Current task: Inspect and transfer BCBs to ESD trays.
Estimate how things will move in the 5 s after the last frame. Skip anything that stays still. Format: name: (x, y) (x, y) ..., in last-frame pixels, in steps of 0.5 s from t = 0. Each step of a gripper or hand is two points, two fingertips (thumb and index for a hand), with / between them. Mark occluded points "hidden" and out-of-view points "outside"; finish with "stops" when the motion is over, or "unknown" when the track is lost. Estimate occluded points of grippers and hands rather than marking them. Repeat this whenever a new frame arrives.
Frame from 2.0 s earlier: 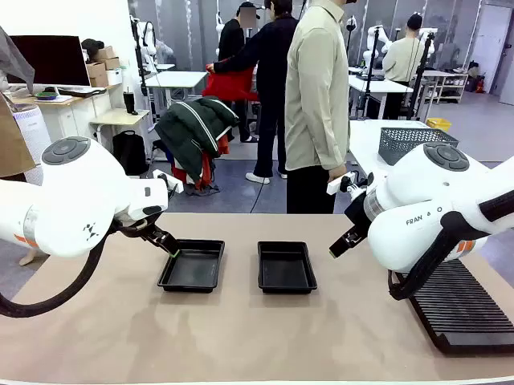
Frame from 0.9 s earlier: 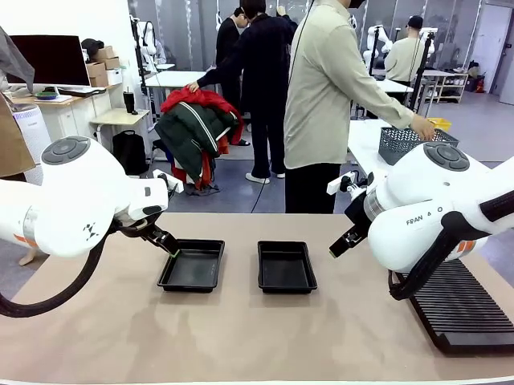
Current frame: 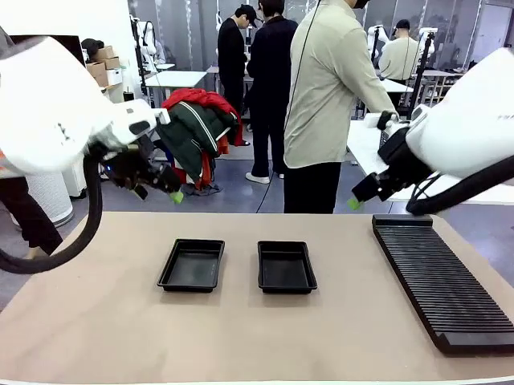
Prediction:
green circuit board: hidden hidden (421, 91) (411, 90) (408, 93) (409, 98) (408, 99) (408, 99) (409, 98) stops
hand on the left: (406, 142)/(412, 146) (421, 124)/(428, 128) (420, 88)/(425, 93) (410, 86)/(415, 91) (395, 95)/(399, 100) (378, 110)/(379, 116) (377, 113)/(378, 119) (385, 108)/(386, 113) (395, 102)/(396, 107) (404, 95)/(406, 100) (408, 94)/(412, 98)
hand on the right: outside outside outside (398, 85)/(406, 83) (398, 91)/(410, 85) (400, 100)/(418, 88) (399, 103)/(419, 89) (398, 100)/(414, 90) (397, 96)/(408, 90) stops
robot's left gripper: (179, 200)/(147, 196) (172, 158)/(137, 165) (151, 114)/(112, 136) (124, 74)/(84, 103) (98, 56)/(58, 88) (93, 48)/(53, 80) (88, 38)/(47, 70) (86, 41)/(43, 70) stops
robot's right gripper: (380, 198)/(352, 204) (412, 164)/(385, 162) (462, 135)/(437, 116) (497, 116)/(474, 83) outside/(495, 69) outside/(503, 65) outside outside outside stops

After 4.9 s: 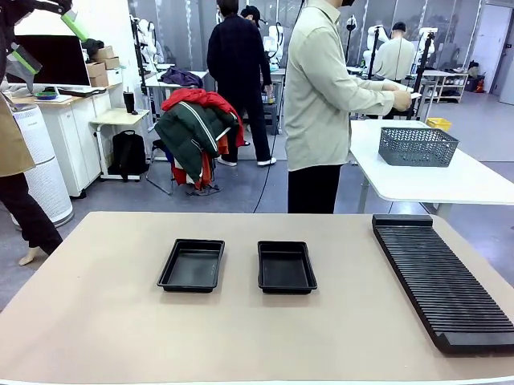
green circuit board: (412, 96) (412, 98) (412, 98) (411, 100) (411, 101) (415, 98) (415, 99) (417, 99) (417, 99) (412, 91) (376, 110)
hand on the left: (408, 93)/(412, 98) (409, 95)/(412, 99) (410, 95)/(413, 99) (409, 99)/(413, 104) (409, 101)/(414, 107) (411, 96)/(415, 105) (413, 98)/(415, 105) (413, 102)/(414, 107) (412, 101)/(414, 106) (409, 91)/(411, 98) (375, 106)/(377, 113)
hand on the right: (398, 93)/(406, 91) (397, 94)/(404, 92) (396, 95)/(403, 93) (395, 96)/(402, 94) (394, 96)/(401, 95) outside outside (357, 122)/(362, 120) (357, 122)/(362, 120) outside (363, 106)/(369, 108)

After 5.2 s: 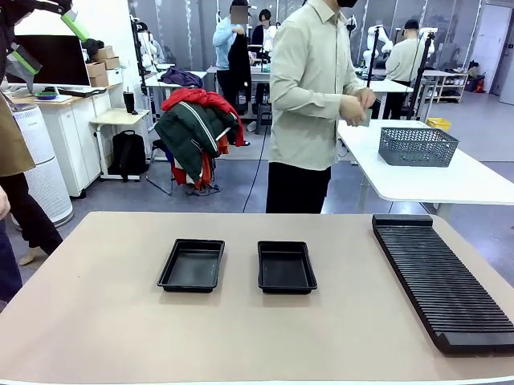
green circuit board: (362, 117) (359, 142) (444, 212) (432, 245) (431, 251) stops
hand on the left: (361, 112)/(364, 120) (335, 143)/(331, 161) (290, 166)/(300, 171) (292, 167)/(301, 171) (284, 175)/(292, 178) (274, 188)/(278, 191) (258, 198)/(257, 204) (269, 201)/(267, 207) (294, 197)/(291, 204) (342, 169)/(340, 175) (383, 123)/(383, 131)
hand on the right: (363, 106)/(369, 108) (365, 132)/(370, 135) (452, 197)/(448, 201) (440, 234)/(436, 239) (430, 224)/(430, 228) (414, 198)/(422, 200) (363, 187)/(366, 191) (347, 176)/(348, 181) (342, 167)/(343, 172) outside outside
robot's right gripper: outside outside outside outside outside outside outside outside/(504, 125) (495, 168)/(483, 181) (472, 194)/(473, 217) (455, 212)/(466, 235)

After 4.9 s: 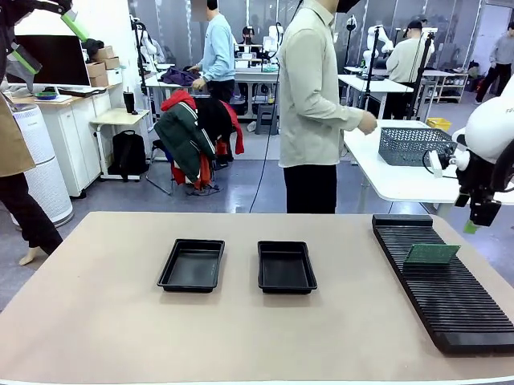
green circuit board: hidden hidden hidden hidden hidden (431, 113) (419, 95) (411, 99) (416, 99) stops
hand on the left: (375, 121)/(374, 129) (414, 132)/(418, 137) (410, 140)/(418, 144) (414, 140)/(421, 144) (419, 138)/(427, 142) (429, 108)/(434, 113) (419, 89)/(422, 96) (413, 93)/(416, 99) (410, 95)/(412, 103) (394, 112)/(394, 118) (398, 108)/(398, 114)
hand on the right: outside outside outside outside outside outside outside (403, 93)/(414, 89) (408, 99)/(425, 88) (408, 103)/(429, 89) (406, 101)/(424, 90)
robot's right gripper: (458, 208)/(467, 232) (442, 220)/(458, 243) (432, 228)/(447, 249) (425, 236)/(440, 257) (424, 241)/(439, 261) (423, 241)/(438, 262) (423, 241)/(438, 261) (425, 240)/(438, 261) (426, 242)/(438, 261) (428, 246)/(437, 261) (429, 249)/(435, 258)

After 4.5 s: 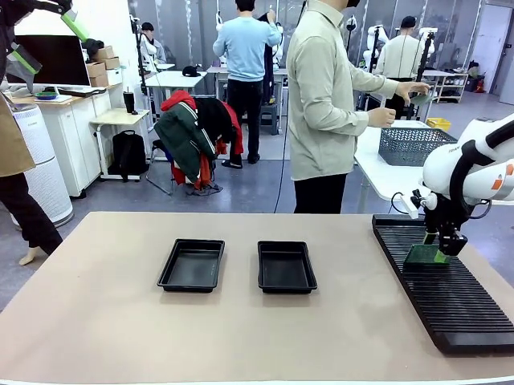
green circuit board: (432, 253) (432, 253) (431, 253) (431, 252) (430, 251) (430, 251) (441, 240) (468, 202) (498, 151) (504, 135) (504, 135)
green circuit board: (420, 99) (418, 99) (416, 98) (408, 106) (409, 103) (410, 101) (410, 102) (410, 103) (410, 105) (415, 93) (400, 96)
hand on the left: (394, 112)/(394, 118) (398, 108)/(398, 114) (402, 103)/(402, 109) (402, 104)/(403, 110) (409, 100)/(412, 106) (412, 99)/(414, 104) (413, 101)/(416, 105) (412, 102)/(415, 107) (410, 105)/(414, 113) (410, 91)/(413, 102) (404, 97)/(404, 102)
hand on the right: (408, 103)/(429, 89) (406, 101)/(424, 90) (404, 100)/(420, 90) (396, 101)/(406, 98) (394, 98)/(401, 96) (394, 97)/(401, 95) (394, 97)/(401, 96) (394, 98)/(402, 97) (394, 98)/(402, 98) (380, 96)/(386, 96) (375, 95)/(381, 95)
robot's right gripper: (428, 246)/(437, 261) (429, 249)/(435, 258) (431, 251)/(434, 256) (434, 253)/(435, 255) (435, 253)/(435, 253) (435, 253)/(435, 253) (442, 245)/(442, 245) (473, 202)/(474, 202) (510, 150)/(511, 151) outside outside

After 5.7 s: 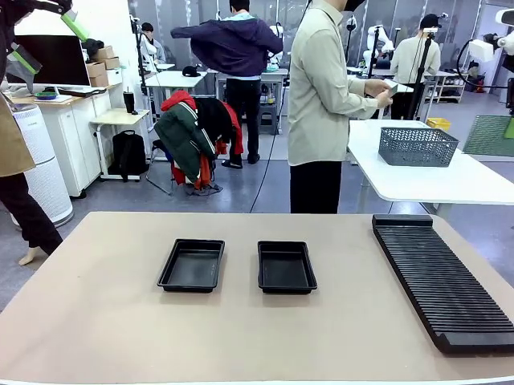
green circuit board: (498, 136) (452, 153) (385, 181) (321, 208) (265, 225) (221, 234) (201, 243) (194, 253) (187, 262) (185, 267) (185, 267)
hand on the left: (389, 92)/(392, 100) (378, 102)/(382, 110) (355, 136)/(355, 144) (339, 157)/(336, 165) (327, 166)/(324, 174) outside outside outside outside outside outside
hand on the right: (383, 89)/(390, 87) (382, 96)/(388, 95) (390, 121)/(397, 124) outside outside outside outside outside outside outside outside
robot's right gripper: (509, 137)/(510, 137) (454, 155)/(454, 155) (385, 184)/(384, 184) (319, 213)/(319, 213) (265, 229)/(264, 229) (217, 234)/(216, 233) (193, 245)/(192, 244) (188, 252)/(187, 252) (189, 260)/(188, 260) stops

